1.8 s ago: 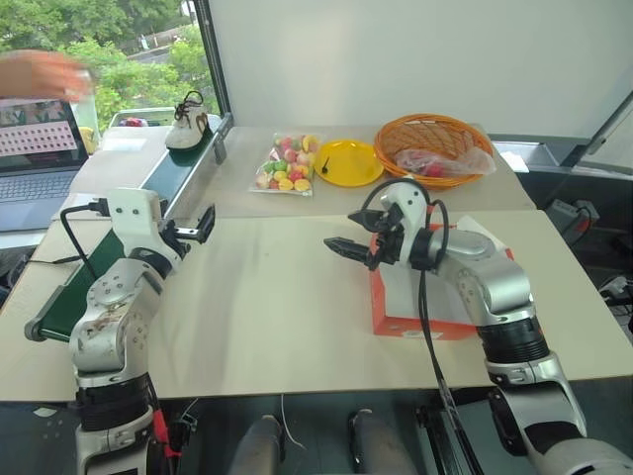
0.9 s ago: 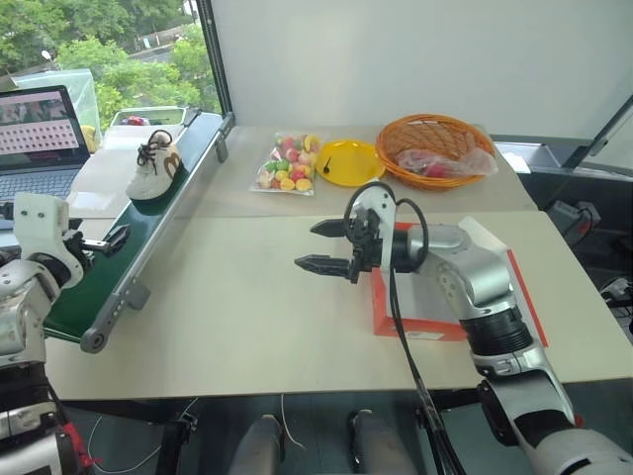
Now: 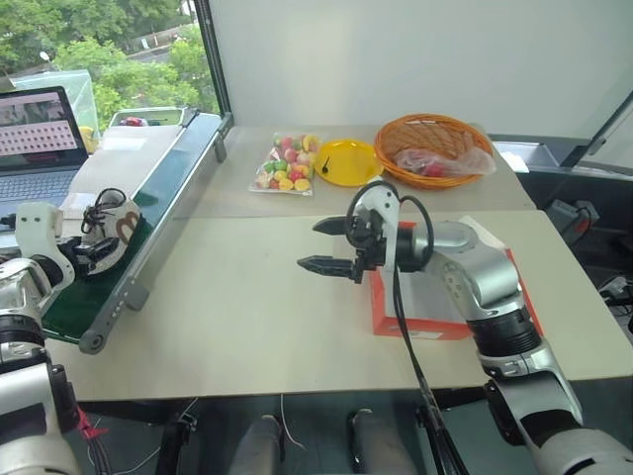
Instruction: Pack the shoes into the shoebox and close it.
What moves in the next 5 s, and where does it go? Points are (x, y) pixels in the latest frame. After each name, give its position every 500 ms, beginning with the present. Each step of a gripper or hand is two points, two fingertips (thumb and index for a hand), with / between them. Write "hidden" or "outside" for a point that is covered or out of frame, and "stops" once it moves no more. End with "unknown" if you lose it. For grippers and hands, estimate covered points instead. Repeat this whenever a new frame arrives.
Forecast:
white shoe with brown logo: (109, 236) (175, 202) (239, 161) (284, 134) (300, 135) (316, 137) (332, 160) (381, 201) (430, 243) (447, 260) (444, 260)
left gripper: (78, 237)/(118, 240) (149, 208)/(174, 209) (219, 172)/(236, 171) (266, 147)/(282, 144) (283, 151)/(299, 148) (301, 155)/(317, 152) (302, 173)/(318, 174) (311, 203)/(327, 212) (319, 233)/(336, 249) (325, 248)/(343, 267) (332, 254)/(350, 270)
right gripper: (298, 261)/(313, 228) (294, 232)/(313, 206) (314, 197)/(331, 184) (335, 157)/(349, 157) (331, 158)/(345, 156) (327, 158)/(340, 156) (336, 179)/(350, 171) (385, 216)/(399, 197) (434, 253)/(447, 224) (453, 267)/(466, 234) (451, 266)/(464, 232)

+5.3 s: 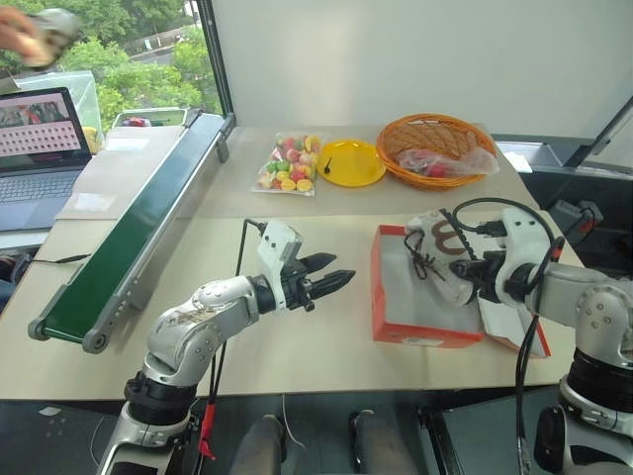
white shoe with brown logo: (442, 257) (443, 280) (451, 289) stops
white shoe with brown logo: (47, 37) (152, 59) (203, 96) (208, 116) (200, 128) (189, 142) (169, 167) (147, 196) (127, 224) (149, 202) (194, 150)
red shoebox: (436, 287) (440, 290) (445, 296) stops
left gripper: (336, 257)/(356, 272) (335, 254)/(355, 270) (334, 249)/(353, 266) (291, 228)/(317, 244) (224, 214)/(262, 227) (154, 210)/(202, 218) (99, 216)/(149, 218) (86, 239)/(133, 237) (95, 243)/(134, 243) (124, 216)/(160, 215) (168, 168)/(203, 166)
right gripper: (449, 265)/(462, 231) (442, 280)/(451, 247) (436, 278)/(444, 248) (389, 245)/(408, 218) (322, 233)/(346, 200) (272, 240)/(288, 202) (257, 246)/(271, 206) (263, 252)/(280, 214) (281, 257)/(301, 224) (287, 233)/(306, 210) (290, 191)/(306, 184)
human hand: (33, 54)/(42, 37) (145, 77)/(155, 64) (187, 110)/(200, 97) (120, 103)/(130, 89) (105, 103)/(120, 86) (149, 118)/(176, 100) outside outside outside outside outside

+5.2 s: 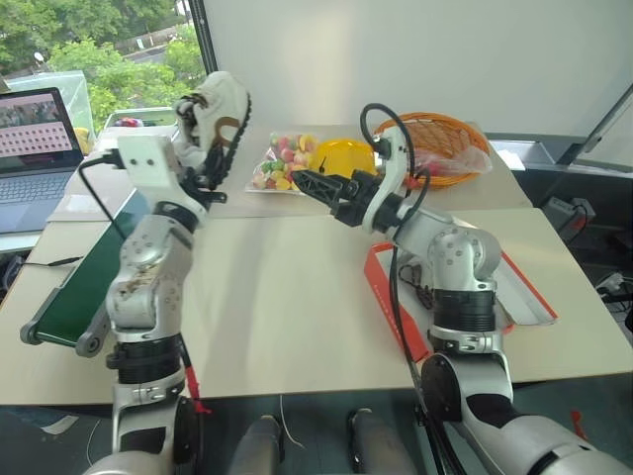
white shoe with brown logo: (213, 129) (277, 145) (296, 157) (301, 168) (362, 172) (421, 231) (436, 279) (428, 299) (424, 308) (426, 309) (421, 309)
left gripper: (186, 148)/(221, 146) (252, 161)/(283, 158) (269, 172)/(300, 170) (264, 186)/(300, 184) (266, 204)/(305, 207) (278, 219)/(315, 225) (278, 217)/(315, 227) (267, 210)/(304, 224) (279, 222)/(311, 247) (313, 255)/(331, 293) (337, 269)/(345, 312)
right gripper: (291, 174)/(307, 173) (297, 157)/(311, 154) (310, 145)/(322, 143) (318, 147)/(329, 146) (373, 149)/(385, 146) (422, 205)/(433, 197) (429, 252)/(438, 239) (419, 275)/(428, 261) (420, 271)/(439, 249) (496, 264)/(518, 253) (535, 325)/(551, 327)

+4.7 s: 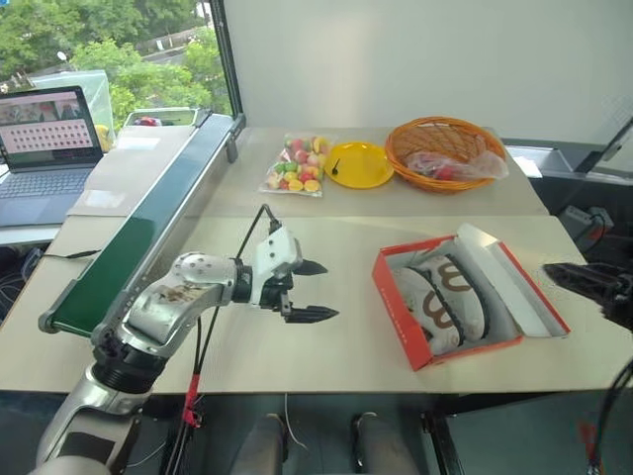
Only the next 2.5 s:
white shoe with brown logo: (427, 310) (416, 308) (416, 308) (414, 308) hidden hidden
red shoebox: (452, 301) (442, 298) (444, 296) (446, 293) (427, 301) (431, 304)
left gripper: (328, 271)/(339, 313) (342, 268)/(348, 312) (336, 262)/(344, 305) (330, 256)/(340, 299) (336, 253)/(345, 296) (320, 258)/(332, 299)
right gripper: (543, 267)/(564, 265) (529, 363)/(543, 368) (522, 344)/(535, 345) (516, 329)/(530, 323) (476, 310)/(485, 313) (424, 302)/(435, 299)

